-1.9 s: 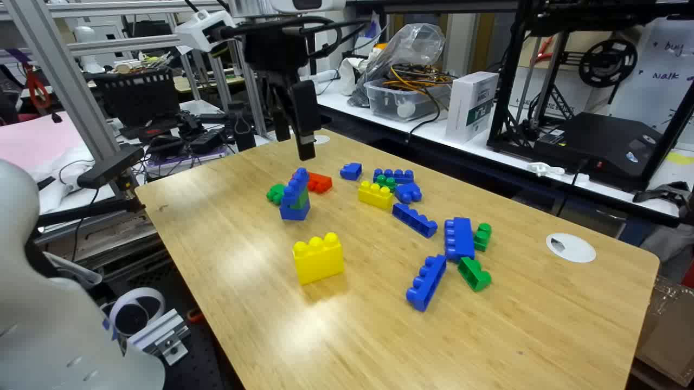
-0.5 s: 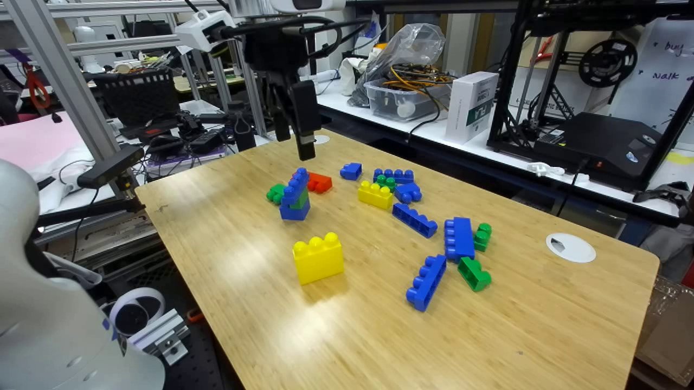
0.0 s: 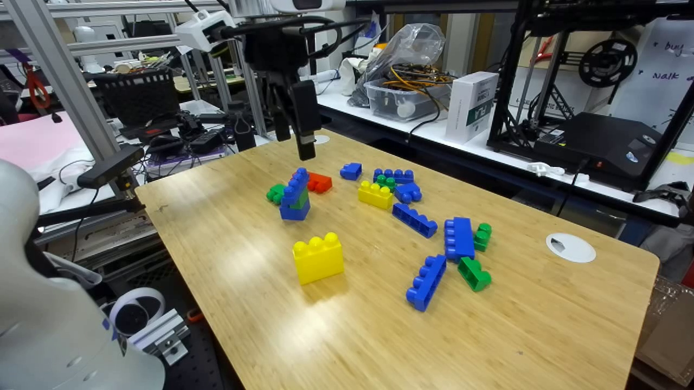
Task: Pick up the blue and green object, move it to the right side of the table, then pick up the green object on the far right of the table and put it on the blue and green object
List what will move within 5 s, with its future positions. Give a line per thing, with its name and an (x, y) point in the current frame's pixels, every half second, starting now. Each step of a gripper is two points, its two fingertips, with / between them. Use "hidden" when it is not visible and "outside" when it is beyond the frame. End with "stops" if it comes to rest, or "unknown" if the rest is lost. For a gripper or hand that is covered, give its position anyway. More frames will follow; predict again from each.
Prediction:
gripper: (311, 157)/(287, 141) (310, 163)/(285, 147) (304, 162)/(278, 149) (309, 161)/(277, 154) (327, 163)/(293, 159) (328, 172)/(295, 168) (323, 177)/(289, 173) (312, 179)/(278, 174) (309, 185)/(275, 180) (309, 186)/(275, 181) (316, 184)/(282, 181)

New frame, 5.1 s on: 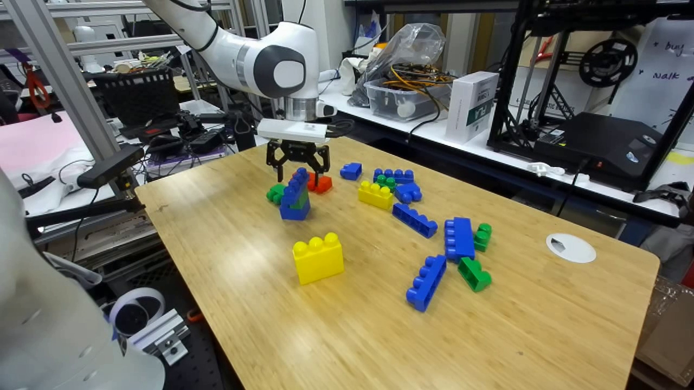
blue and green block stack: (295, 197) (295, 197) (295, 197) (295, 197) (295, 197) (292, 197) (299, 199) (315, 204) (334, 211) (345, 215) (353, 218)
gripper: (316, 184)/(283, 181) (316, 184)/(282, 181) (315, 185)/(282, 182) (314, 186)/(281, 183) (313, 193)/(279, 191) (304, 196)/(286, 196) (305, 197)/(292, 196) (334, 203)/(321, 202) (346, 209)/(333, 208) (360, 217)/(347, 216) (369, 222)/(356, 219)

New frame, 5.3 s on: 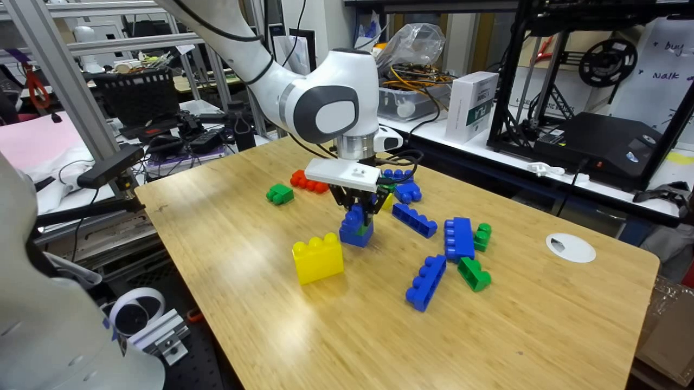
gripper: (367, 223)/(354, 220) (367, 223)/(353, 220) (375, 215)/(343, 209) (378, 188)/(343, 185) (384, 176)/(348, 173) (385, 174)/(349, 171) (385, 174)/(349, 171) (385, 174)/(349, 171) (386, 165)/(350, 163) (385, 152)/(353, 152) (404, 158)/(374, 156)

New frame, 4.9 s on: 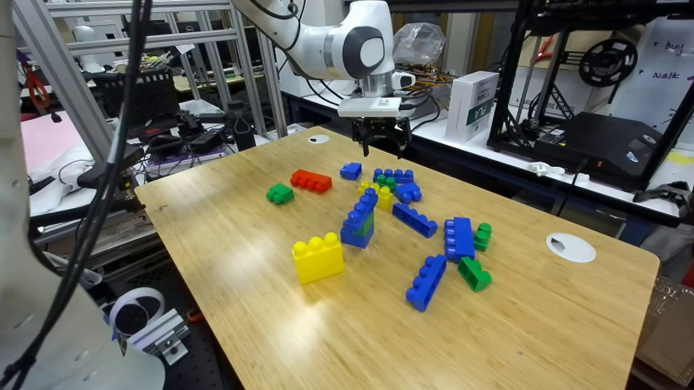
gripper: (400, 157)/(369, 156) (409, 164)/(380, 162) (406, 175)/(378, 170) (401, 177)/(374, 171) (400, 182)/(373, 175) (399, 182)/(373, 175) (398, 185)/(372, 177) (397, 184)/(372, 177) (394, 189)/(369, 181) (393, 191)/(372, 185) (393, 190)/(375, 184)

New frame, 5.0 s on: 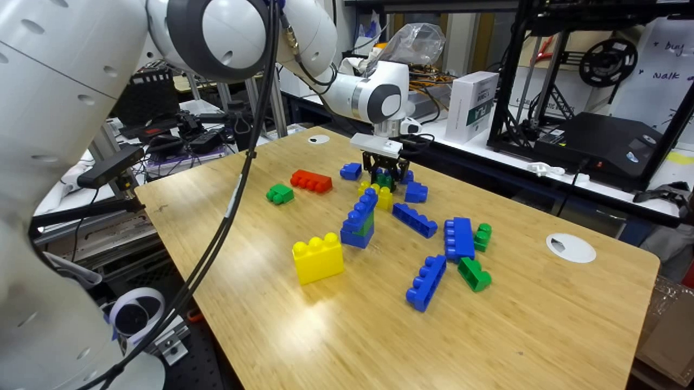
small green block: (385, 183) (367, 167) (349, 152) (335, 159) (327, 175) (331, 183) (332, 186) (336, 190) (340, 197) (344, 204) (345, 206)
gripper: (393, 190)/(375, 184) (386, 162)/(368, 158) (357, 154)/(339, 150) (338, 164)/(324, 158) (328, 184)/(319, 175) (330, 194)/(327, 181) (331, 195)/(331, 181) (333, 200)/(336, 186) (337, 212)/(341, 197) (340, 216)/(345, 201) (341, 216)/(348, 201)

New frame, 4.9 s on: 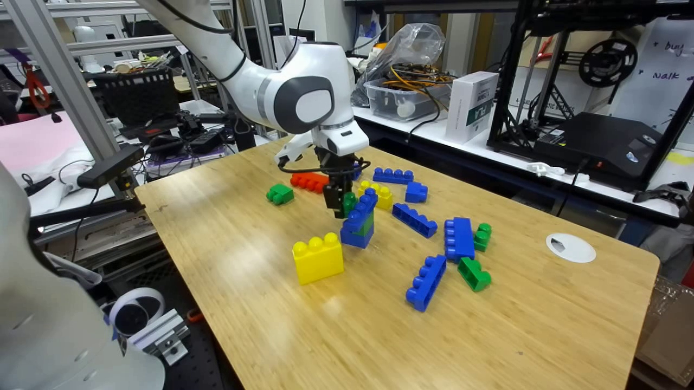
gripper: (341, 216)/(348, 200) (341, 218)/(349, 202) (340, 221)/(349, 205) (341, 225)/(350, 209) (340, 227)/(349, 211) (340, 227)/(349, 212) (340, 228)/(349, 212) (338, 229)/(350, 208) (341, 220)/(351, 198) (347, 197)/(354, 176) (350, 195)/(354, 185)

